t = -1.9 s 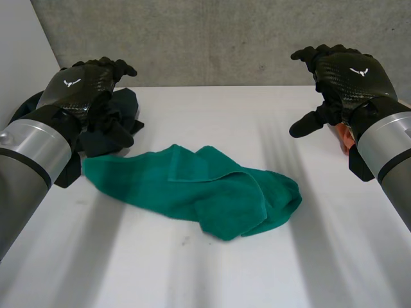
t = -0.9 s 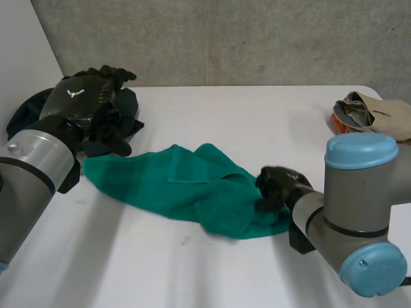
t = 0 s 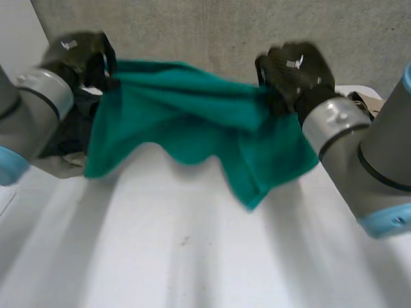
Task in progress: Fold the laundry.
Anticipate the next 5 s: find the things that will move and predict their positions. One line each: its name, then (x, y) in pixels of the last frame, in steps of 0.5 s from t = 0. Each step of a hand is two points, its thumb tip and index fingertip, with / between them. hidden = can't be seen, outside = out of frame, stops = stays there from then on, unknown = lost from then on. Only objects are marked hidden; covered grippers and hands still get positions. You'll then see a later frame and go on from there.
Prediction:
green towel: (202, 125) (200, 168) (200, 195) (195, 194) (211, 190) (224, 133) (211, 92) (219, 168) (210, 174) (205, 171) (200, 168)
left robot hand: (116, 85)/(114, 69) (114, 166)/(125, 125) (119, 215)/(141, 165) (129, 210)/(146, 173) (120, 195)/(132, 171) (86, 108)/(96, 96) (83, 52)/(91, 41) (115, 145)/(117, 124) (115, 142)/(118, 120) (109, 136)/(114, 116) (102, 133)/(107, 113)
right robot hand: (273, 109)/(261, 87) (261, 172)/(245, 148) (254, 213)/(234, 186) (260, 211)/(242, 185) (284, 191)/(266, 167) (314, 111)/(299, 89) (311, 73)/(301, 52) (305, 141)/(292, 103) (299, 209)/(281, 159) (288, 215)/(270, 175) (283, 185)/(269, 162)

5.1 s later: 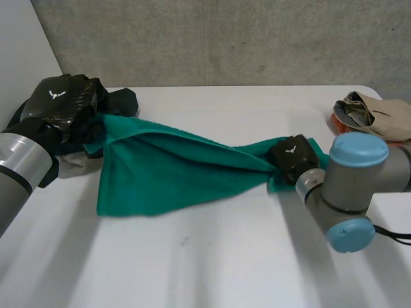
green towel: (199, 167) (226, 183) (215, 32) (222, 151) (223, 168) (222, 163) (214, 154) (218, 206) (223, 196) (222, 189) (225, 188)
left robot hand: (101, 133)/(106, 112) (90, 165)/(100, 150) outside (108, 160)/(114, 144) (95, 156)/(103, 139) (91, 138)/(100, 121) (84, 133)/(94, 117) (74, 236)/(89, 225) (88, 196)/(98, 180) (90, 175)/(95, 134) (110, 192)/(117, 135)
right robot hand: (283, 178)/(269, 158) (343, 173)/(332, 160) outside (339, 172)/(326, 156) (346, 203)/(335, 164) (330, 219)/(319, 187) (328, 204)/(317, 180) (372, 235)/(355, 219) (344, 181)/(330, 164) (338, 176)/(320, 131) (355, 206)/(341, 174)

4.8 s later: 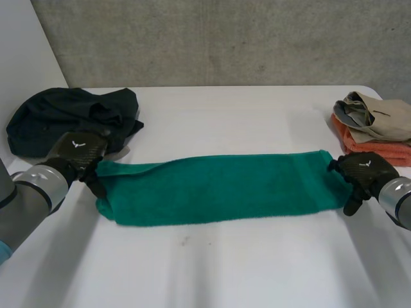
green towel: (222, 189) (230, 188) (270, 191) (250, 195) (231, 200) (212, 191) (205, 199) (204, 200) (203, 201) (220, 187) (302, 114)
left robot hand: (103, 196)/(108, 133) (120, 187)/(132, 138) (82, 164)/(103, 110) (117, 174)/(138, 114) (152, 184)/(174, 117) (131, 176)/(148, 110) (166, 182)/(186, 116) (170, 178)/(193, 112) (178, 181)/(209, 113) (202, 198)/(247, 126) (198, 166)/(237, 87)
right robot hand: (347, 212)/(329, 168) (367, 198)/(359, 182) (410, 189)/(408, 175) (340, 201)/(325, 164) (270, 214)/(241, 154) (230, 193)/(204, 162) (229, 187)/(215, 123) (235, 206)/(213, 144) (235, 226)/(210, 166) (236, 226)/(222, 167) (323, 142)/(316, 94)

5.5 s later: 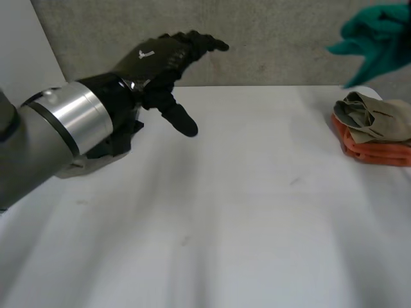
green towel: (385, 42) (382, 107) stops
dark navy shorts: (75, 123) (75, 123) (75, 123) (75, 123) (82, 74) (213, 194) (211, 193) (218, 195) (239, 201) (259, 208) (259, 208)
left robot hand: (194, 133)/(227, 48) (207, 153)/(243, 71) (200, 90)/(202, 0) (63, 117)/(81, 69) (69, 40)/(80, 16) (191, 176)/(223, 131) (156, 190)/(177, 157) (138, 186)/(153, 152) (148, 156)/(162, 100) (157, 126)/(171, 47) (129, 154)/(136, 86)
right robot hand: (410, 58)/(410, 22) (401, 127)/(406, 70) outside (279, 184)/(256, 127) (299, 176)/(281, 119) (317, 162)/(307, 102) (302, 185)/(286, 126) (296, 191)/(277, 131) (301, 168)/(285, 106) (307, 146)/(293, 82) (261, 169)/(250, 143)

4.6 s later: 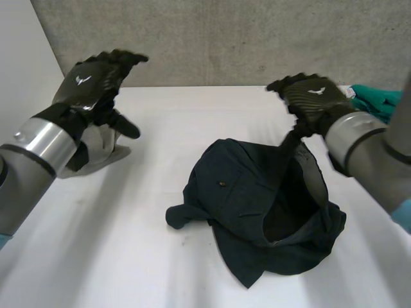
dark navy shorts: (259, 208) (259, 209) (258, 196) (229, 110) (195, 131) (190, 162) (191, 178) (194, 156) (209, 127) (222, 55) (212, 128)
left robot hand: (137, 135)/(147, 59) (127, 158)/(134, 92) (170, 173)/(186, 121) (156, 37)/(166, 20) (148, 128)/(158, 103) (126, 210)/(143, 164) (120, 242)/(137, 198) (110, 189)/(121, 167) (69, 110)/(87, 87) outside (138, 160)/(147, 142)
right robot hand: (284, 146)/(268, 88) (256, 175)/(245, 157) (250, 132)/(232, 112) (287, 34)/(277, 19) (268, 116)/(252, 97) (272, 183)/(251, 144) (274, 211)/(254, 169) (291, 160)/(274, 137) (350, 83)/(326, 59) outside (284, 127)/(270, 108)

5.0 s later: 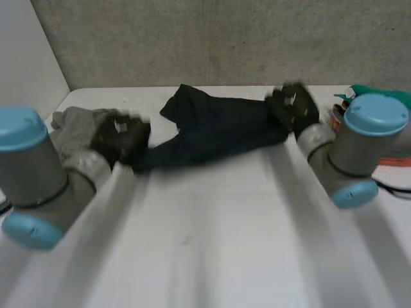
dark navy shorts: (212, 128) (215, 221) (213, 207) (213, 206) (212, 207) (213, 207) (202, 200) (196, 197) (197, 197) (200, 189) (204, 181)
left robot hand: (138, 160)/(147, 142) (100, 290)/(126, 264) (128, 220)/(162, 160) (151, 184)/(171, 161) (119, 193)/(145, 163) (145, 192)/(162, 171) (126, 189)/(141, 170) (104, 192)/(125, 157) (119, 203)/(133, 179) (124, 177)/(138, 138) (128, 152)/(143, 97)
right robot hand: (284, 127)/(270, 108) (308, 253)/(288, 234) (297, 228)/(278, 205) (299, 228)/(280, 204) (294, 231)/(274, 207) (296, 231)/(275, 207) (292, 234)/(272, 209) (291, 235)/(270, 209) (293, 232)/(273, 204) (290, 209)/(270, 177) (287, 186)/(268, 150)

